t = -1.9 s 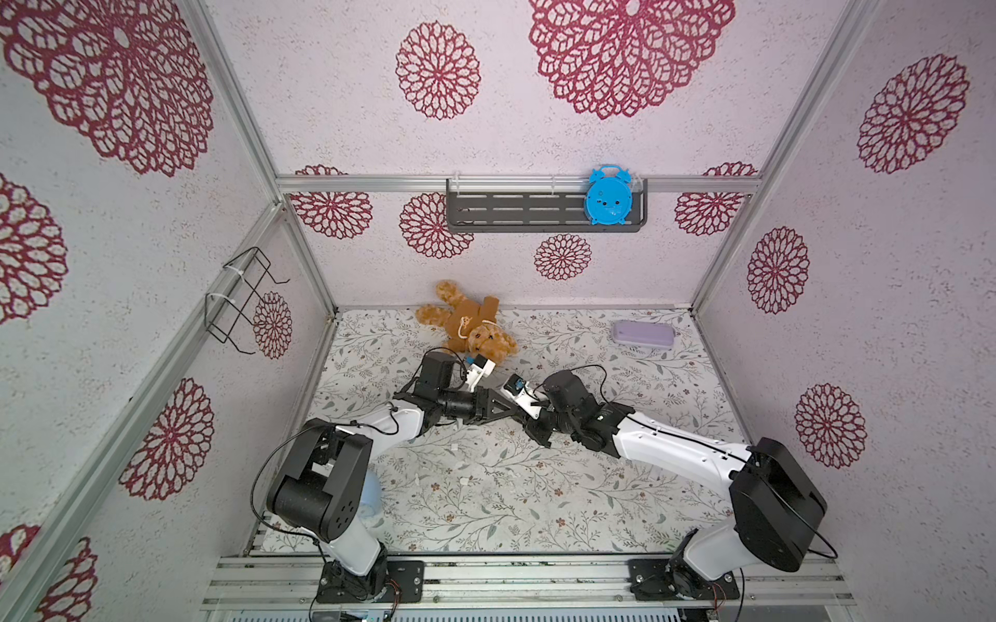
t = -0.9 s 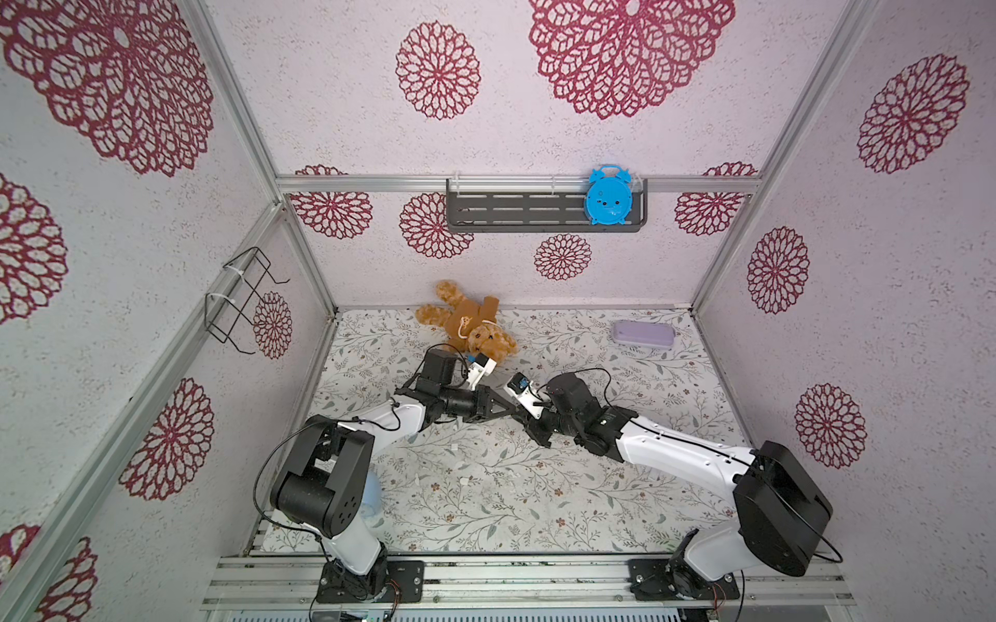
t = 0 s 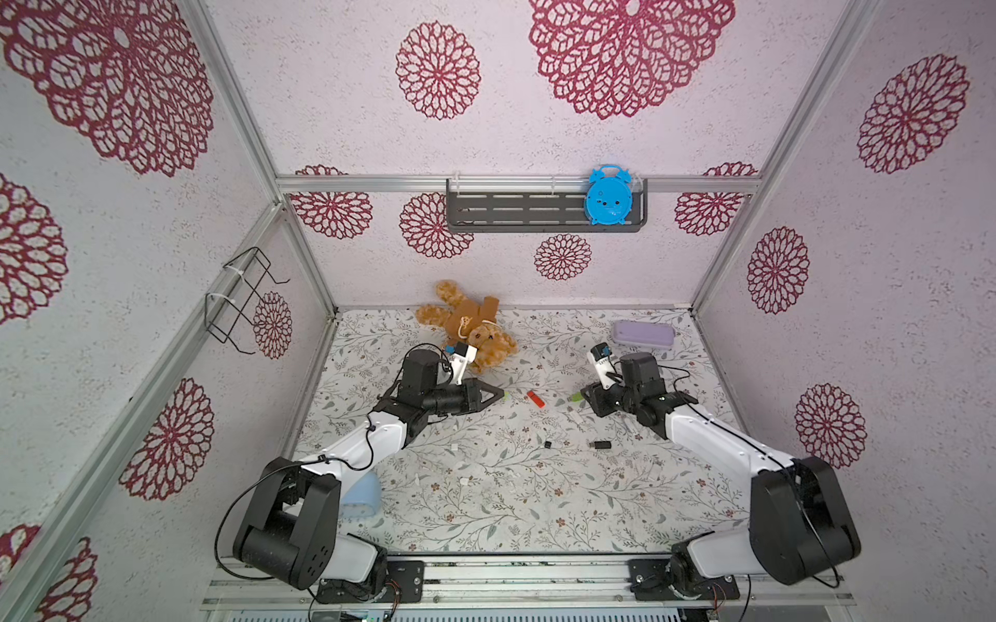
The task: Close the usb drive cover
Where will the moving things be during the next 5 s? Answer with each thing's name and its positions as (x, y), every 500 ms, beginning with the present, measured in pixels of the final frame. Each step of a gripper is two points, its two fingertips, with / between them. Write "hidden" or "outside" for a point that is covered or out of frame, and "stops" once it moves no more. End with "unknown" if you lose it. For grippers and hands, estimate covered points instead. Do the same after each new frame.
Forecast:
green USB drive: (577, 397) (577, 397) hidden hidden hidden hidden hidden (573, 476) hidden hidden hidden
robot's right gripper: (581, 393)/(594, 388) (570, 389)/(582, 385) (569, 397)/(581, 392) (575, 404)/(585, 399) (576, 402)/(582, 398) (571, 422)/(578, 417) (568, 468)/(575, 462) (565, 468)/(578, 460) (567, 474)/(579, 468) stops

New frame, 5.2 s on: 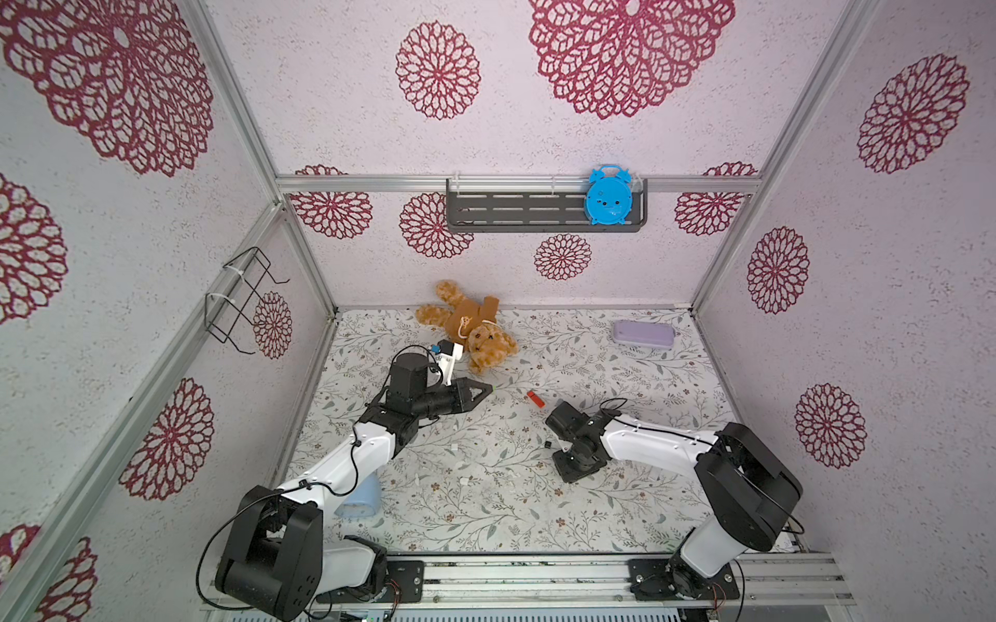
robot's left gripper: (488, 389)/(490, 388) (489, 390)/(491, 390) (498, 400)/(500, 399) (515, 407)/(517, 406) stops
robot's right gripper: (566, 475)/(576, 471) (569, 475)/(576, 472) (550, 449)/(555, 443) (535, 438)/(539, 431) (530, 426)/(535, 419) (528, 422)/(533, 415) stops

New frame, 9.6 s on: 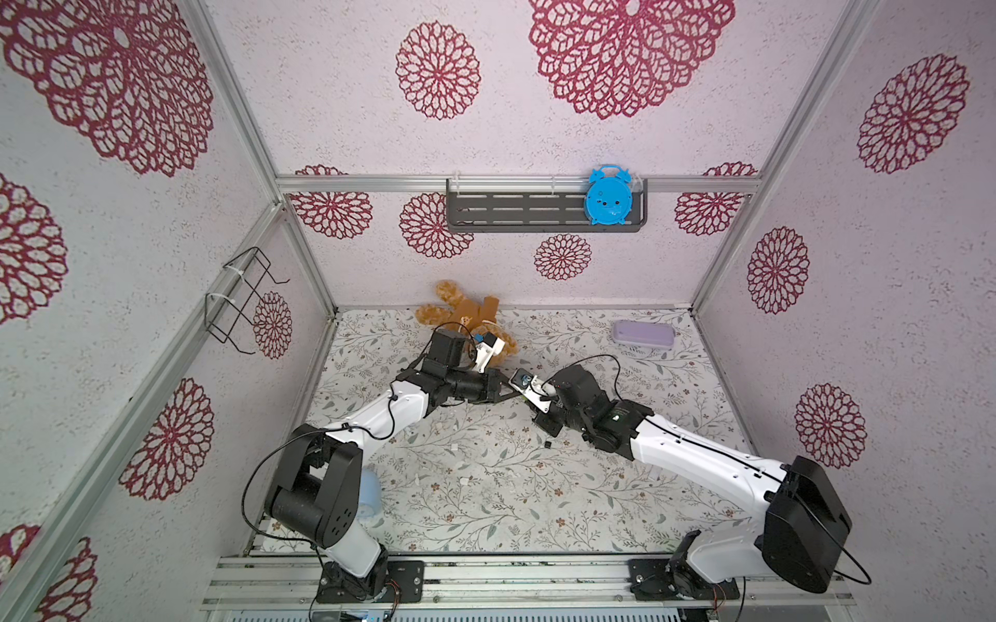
green USB drive: hidden hidden (526, 404) (526, 404) (537, 400) (556, 387) hidden hidden hidden hidden hidden
robot's left gripper: (521, 393)/(523, 393) (521, 398)/(524, 398) (522, 401)/(524, 400) (520, 397)/(523, 396) (484, 388)/(505, 390) (432, 383)/(471, 384) (416, 382)/(457, 382) stops
robot's right gripper: (526, 402)/(529, 396) (526, 407)/(530, 401) (525, 408)/(529, 402) (525, 405)/(529, 399) (541, 406)/(546, 401) (555, 392)/(560, 390) (552, 396)/(558, 394) (552, 403)/(562, 398) (547, 411)/(559, 403) (538, 445)/(550, 431) (540, 450)/(550, 435)

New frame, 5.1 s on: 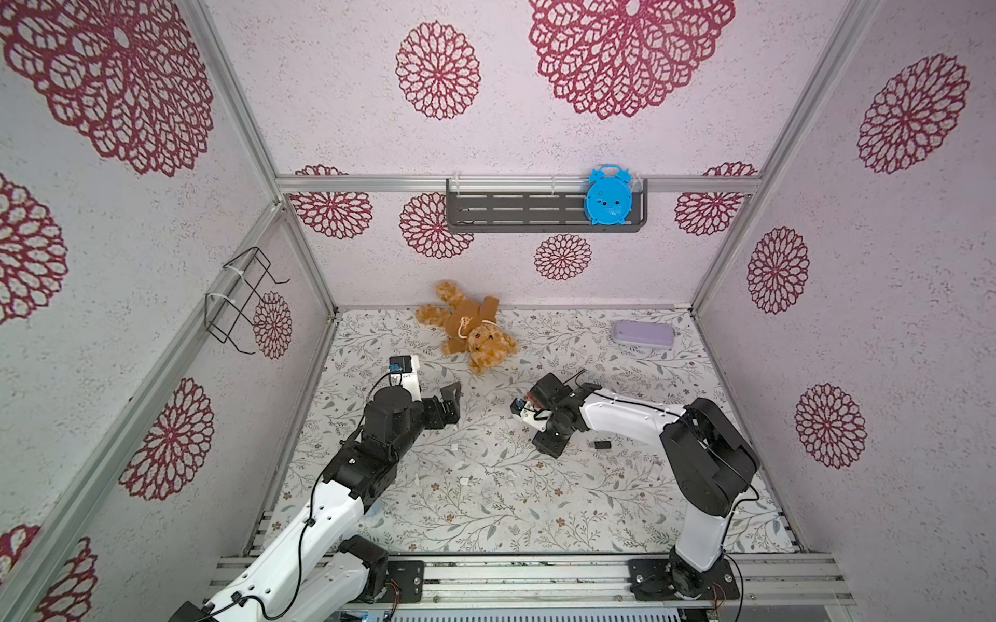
robot's left gripper: (419, 388)/(458, 385) (417, 387)/(456, 384) (415, 389)/(454, 385) (416, 389)/(455, 386) (419, 390)/(458, 387) (462, 408)/(489, 402) (507, 414)/(520, 406) (521, 418)/(529, 414) (526, 418)/(532, 414) stops
robot's right gripper: (541, 451)/(550, 435) (545, 455)/(552, 441) (547, 452)/(552, 442) (550, 450)/(553, 444) (551, 451)/(553, 445) (537, 436)/(540, 430) (534, 431)/(537, 425) (531, 427)/(534, 420) (530, 422)/(533, 415) (530, 422)/(533, 415) (535, 433)/(542, 419)

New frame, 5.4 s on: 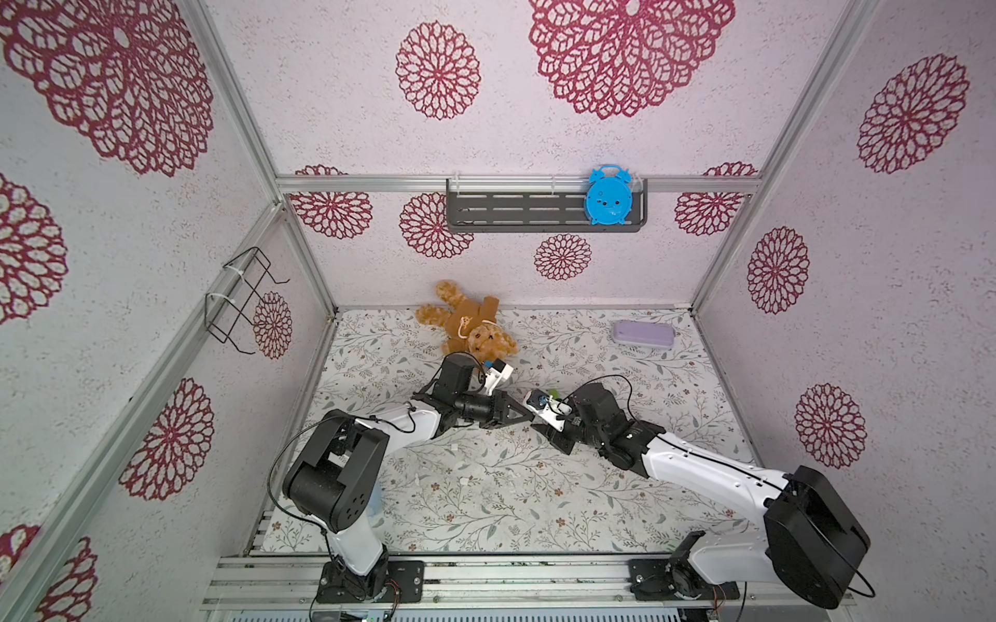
small black USB cap: hidden hidden hidden hidden hidden (526, 401) (526, 401) (526, 401) (522, 401) (511, 397) (503, 395)
robot's left gripper: (530, 417)/(531, 416) (530, 416)/(532, 415) (530, 416)/(532, 415) (530, 417)/(532, 416) (527, 413)/(528, 412) (522, 400)/(524, 399) (521, 400)/(523, 399) (520, 401)/(522, 401) (519, 399)/(521, 399) (504, 398)/(506, 398) (498, 395)/(499, 394)
robot's right gripper: (532, 427)/(540, 412) (531, 422)/(536, 413) (531, 422)/(534, 416) (531, 422)/(534, 416) (561, 412)/(570, 403) (596, 432)/(610, 429) (590, 440)/(605, 438) (589, 450)/(604, 448) (589, 452)/(601, 448) (567, 453)/(575, 449) (561, 457)/(571, 451)

